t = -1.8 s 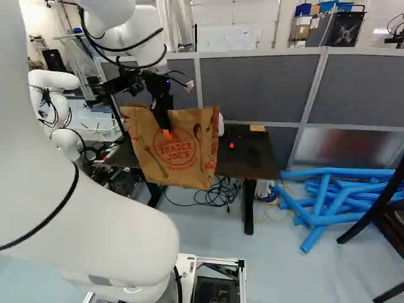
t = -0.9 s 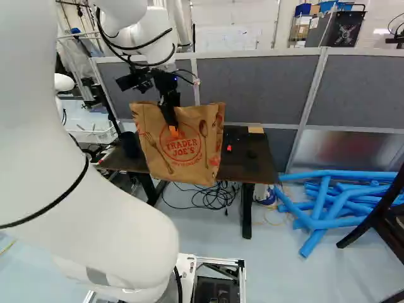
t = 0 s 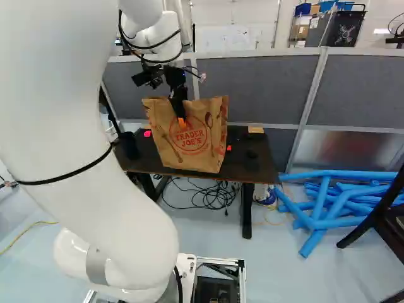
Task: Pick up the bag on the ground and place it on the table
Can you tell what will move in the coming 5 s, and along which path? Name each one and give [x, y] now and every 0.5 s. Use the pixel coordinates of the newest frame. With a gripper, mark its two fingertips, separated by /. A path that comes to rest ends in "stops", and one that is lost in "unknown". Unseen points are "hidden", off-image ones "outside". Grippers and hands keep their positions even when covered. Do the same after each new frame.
brown Trader Joe's paper bag: [188, 133] [192, 129] [194, 130] [191, 134] [191, 136] [194, 138] stops
black gripper with orange fingertips: [184, 128]/[186, 126] [187, 124]/[189, 122] [191, 126]/[193, 124] [188, 130]/[190, 128] [188, 133]/[190, 131] [185, 134]/[192, 125] [182, 132]/[194, 119] [180, 126]/[192, 114] [178, 120]/[190, 108] [176, 114]/[188, 102] [174, 109]/[187, 97]

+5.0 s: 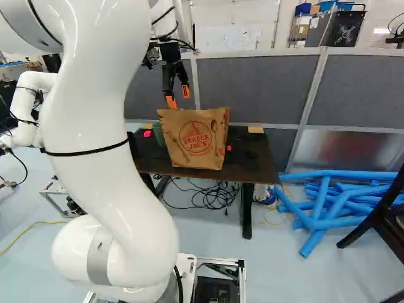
brown Trader Joe's paper bag: [194, 138] [194, 138] [197, 136] [202, 130] [205, 125] [207, 123] stops
black gripper with orange fingertips: [174, 109]/[187, 97] [172, 107]/[186, 97] [172, 107]/[186, 97] [172, 107]/[186, 97] [172, 107]/[186, 97] [172, 107]/[186, 97] [172, 108]/[186, 97] [172, 109]/[187, 98] [173, 114]/[189, 100] [174, 120]/[192, 104] [175, 126]/[194, 108]

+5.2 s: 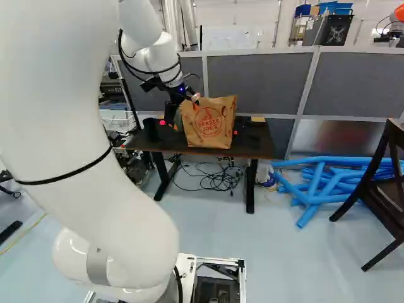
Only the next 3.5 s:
black gripper with orange fingertips: [175, 129]/[196, 110] [175, 134]/[197, 116] [174, 138]/[198, 121] [169, 139]/[198, 127] [163, 137]/[198, 131] [158, 135]/[197, 136] [156, 135]/[196, 140] [155, 135]/[196, 141]

